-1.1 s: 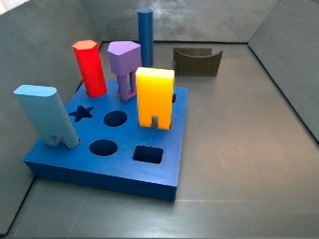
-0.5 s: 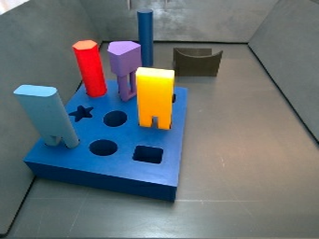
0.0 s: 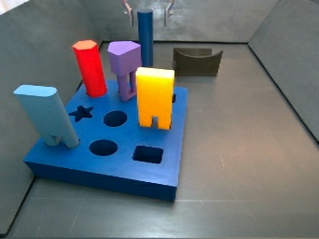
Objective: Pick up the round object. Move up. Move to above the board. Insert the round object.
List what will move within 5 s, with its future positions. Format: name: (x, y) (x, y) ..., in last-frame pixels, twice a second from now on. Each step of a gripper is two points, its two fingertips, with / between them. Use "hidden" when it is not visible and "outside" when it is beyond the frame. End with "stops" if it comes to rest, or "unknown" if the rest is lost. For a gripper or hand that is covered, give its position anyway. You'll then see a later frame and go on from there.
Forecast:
dark blue cylinder: (146, 38) (148, 38) (149, 38) (149, 38) (148, 38) (148, 38) (148, 38) (148, 38) (148, 38) (148, 38) (169, 28)
gripper: (165, 26)/(135, 27) (159, 30)/(141, 31) (156, 30)/(143, 30) (156, 30)/(142, 30) (156, 30)/(143, 30) (156, 30)/(143, 30) (156, 30)/(143, 30) (156, 30)/(143, 30) (156, 30)/(143, 30) (156, 30)/(143, 30) (177, 17)/(163, 19)

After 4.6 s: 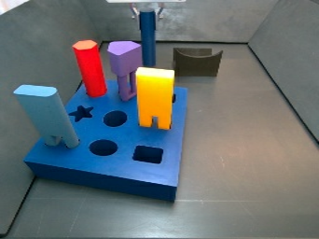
dark blue cylinder: (148, 38) (175, 25) (183, 17) (180, 12) (176, 7) (152, 13) (128, 24) (120, 42) (112, 59) (107, 72) (107, 77)
gripper: (156, 30)/(143, 30) (182, 13)/(167, 15) outside outside outside outside outside (138, 10)/(109, 8) (127, 48)/(100, 47) (119, 69)/(94, 67) (120, 69)/(95, 67)

